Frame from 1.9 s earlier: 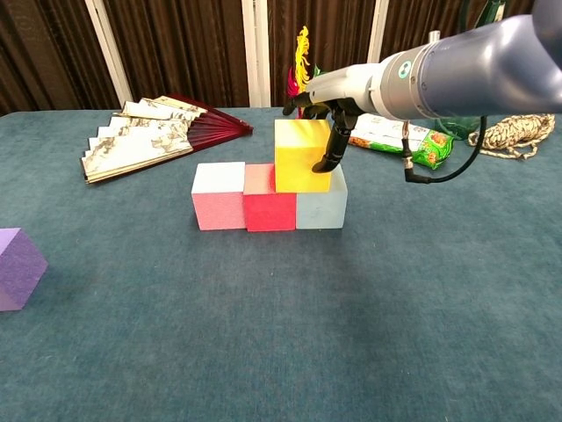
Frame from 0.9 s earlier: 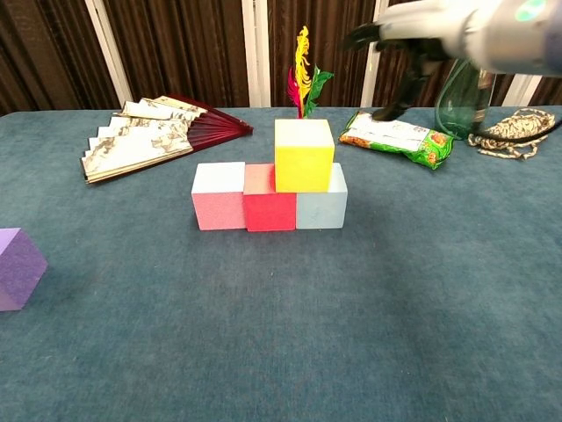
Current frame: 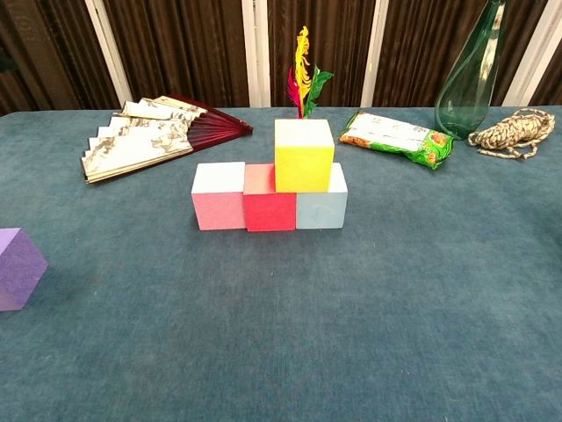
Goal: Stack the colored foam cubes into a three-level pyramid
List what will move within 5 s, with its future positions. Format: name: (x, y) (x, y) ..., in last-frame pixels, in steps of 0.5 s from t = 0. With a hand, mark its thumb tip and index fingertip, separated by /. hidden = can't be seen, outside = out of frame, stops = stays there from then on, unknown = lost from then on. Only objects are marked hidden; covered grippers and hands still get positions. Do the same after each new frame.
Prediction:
left robot hand: outside (91, 164)/(122, 85) (168, 185)/(197, 118) (197, 201)/(222, 136) (214, 211)/(239, 146) (220, 217)/(245, 151) (219, 218)/(244, 152) (217, 219)/(241, 154) (218, 220)/(244, 154) (216, 222)/(241, 156) (215, 223)/(241, 157)

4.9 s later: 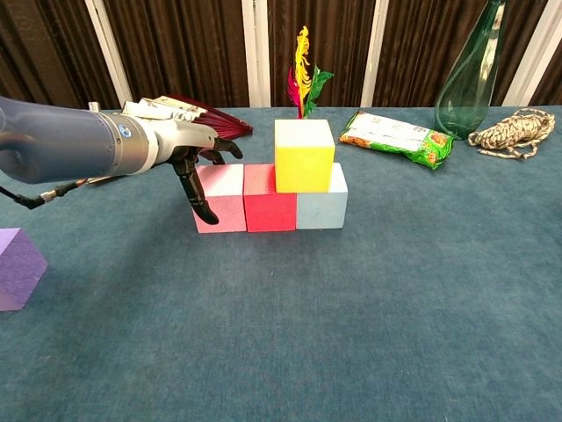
purple foam cube: (5, 268) (5, 268) (5, 268) (5, 268) (5, 268) (5, 268) (5, 268) (5, 268) (14, 257) (67, 196) (161, 130)
left robot hand: (215, 222)/(241, 156) (215, 224)/(241, 159) (214, 221)/(239, 156) (184, 200)/(212, 131) (131, 176)/(163, 99) (54, 164)/(90, 70) outside outside (7, 270)/(31, 187) (55, 208)/(86, 130) (151, 139)/(175, 67)

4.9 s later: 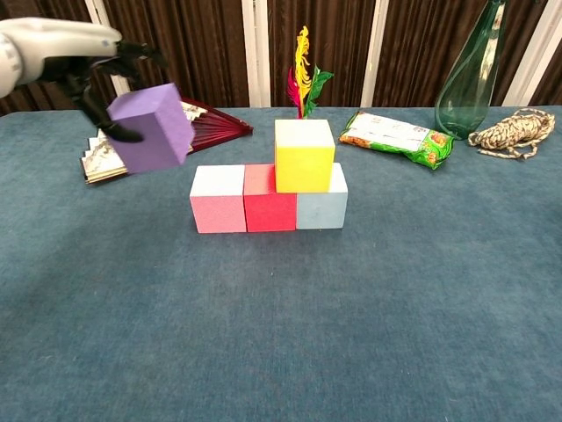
purple foam cube: (151, 128) (203, 136) (226, 144) (231, 152) (235, 156) stops
left robot hand: (140, 138)/(164, 64) (198, 144)/(219, 76) (225, 152)/(245, 88) (231, 160)/(252, 98) (235, 165)/(256, 103) (239, 165)/(258, 102) (242, 166)/(261, 101) (242, 169)/(261, 101) (240, 171)/(259, 105) (236, 174)/(257, 106) (221, 172)/(247, 97)

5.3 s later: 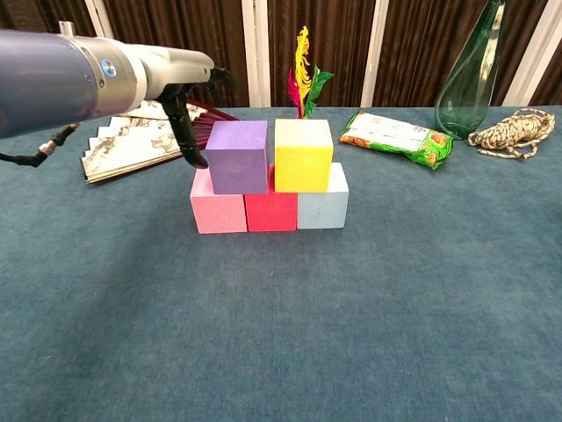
left robot hand: (205, 166)/(235, 90) (188, 161)/(218, 87) (209, 163)/(234, 90) (212, 166)/(238, 92) (193, 157)/(221, 84) (200, 142)/(224, 80) (200, 138)/(220, 77) (211, 140)/(231, 80) (215, 141)/(235, 83) (211, 144)/(230, 86) (174, 132)/(193, 61)

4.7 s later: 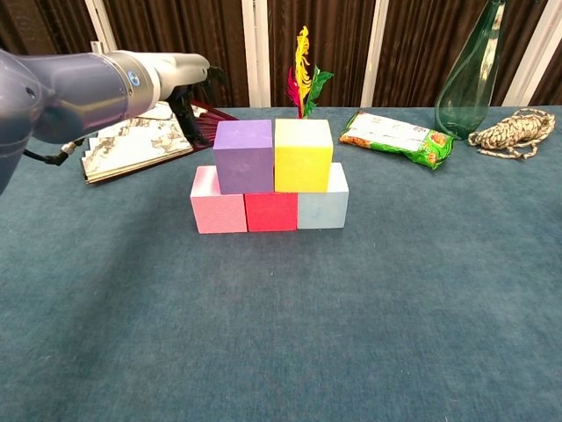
green foam cube: hidden hidden hidden hidden hidden hidden hidden hidden hidden (560, 239) (536, 196)
left robot hand: (206, 144)/(226, 85) (153, 124)/(171, 44) (120, 112)/(138, 19) outside outside outside outside outside outside outside outside

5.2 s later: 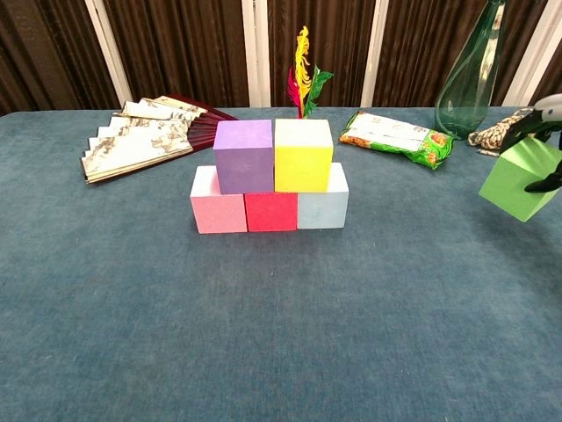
green foam cube: (526, 179) (509, 202) (504, 191) (497, 192) (496, 191) (489, 190) (482, 204) (482, 204) (482, 204) (481, 204) (479, 199)
right robot hand: (528, 189)/(502, 153) (515, 215)/(483, 184) (512, 207)/(473, 178) (512, 210)/(465, 186) (515, 210)/(459, 187) (516, 202)/(439, 169) (519, 202)/(444, 160) (509, 203)/(451, 146) (511, 214)/(460, 156) (494, 212)/(451, 157) (490, 206)/(453, 149)

